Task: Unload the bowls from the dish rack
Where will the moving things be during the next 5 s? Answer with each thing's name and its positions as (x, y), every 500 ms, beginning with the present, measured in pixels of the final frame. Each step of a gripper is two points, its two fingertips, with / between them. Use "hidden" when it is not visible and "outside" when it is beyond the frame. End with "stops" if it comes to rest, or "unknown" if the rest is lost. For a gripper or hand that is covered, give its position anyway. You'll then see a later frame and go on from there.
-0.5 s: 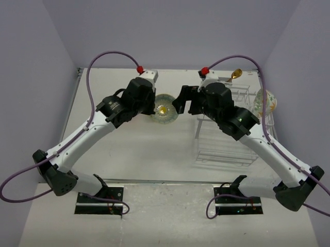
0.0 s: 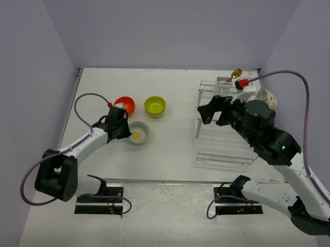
bowl with orange flower pattern: (265, 103) hidden hidden (265, 103) (265, 102) (268, 97) (231, 86) (176, 89) (158, 98) (148, 113) (139, 129)
robot's left gripper: (129, 134)/(129, 134) (127, 134)/(138, 131) (108, 110)/(126, 110) (109, 124)/(127, 125) (108, 123)/(126, 125) (109, 124)/(127, 126) (111, 121)/(129, 123) (131, 85)/(149, 89) (145, 95)/(149, 96) (137, 113)/(137, 113) (130, 129)/(130, 129)
robot's right gripper: (199, 107)/(218, 105) (218, 103)/(242, 102) (247, 94)/(272, 93) (260, 103)/(274, 100) (275, 100)/(275, 100) (280, 94)/(280, 93) (267, 78)/(267, 78) (184, 91)/(185, 91) (168, 95)/(168, 95) (164, 101)/(181, 101) (184, 110)/(202, 109)

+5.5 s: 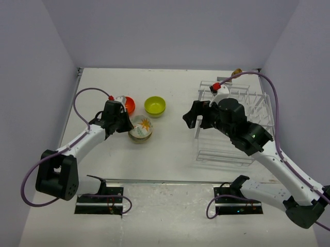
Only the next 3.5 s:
bowl with orange flower pattern: (140, 127) (140, 130) (139, 132) (137, 131) stops
robot's left gripper: (132, 127)/(132, 127) (132, 131)/(132, 131) (128, 131)/(138, 128) (118, 126)/(134, 122) (82, 118)/(102, 110) (62, 132)/(84, 122) (64, 135)/(86, 125) (65, 133)/(87, 124)
robot's right gripper: (185, 115)/(202, 113) (189, 118)/(206, 115) (191, 120)/(208, 116) (191, 121)/(208, 116) (233, 122)/(253, 123) (248, 137)/(269, 139) (245, 136)/(266, 138) (246, 135)/(267, 137)

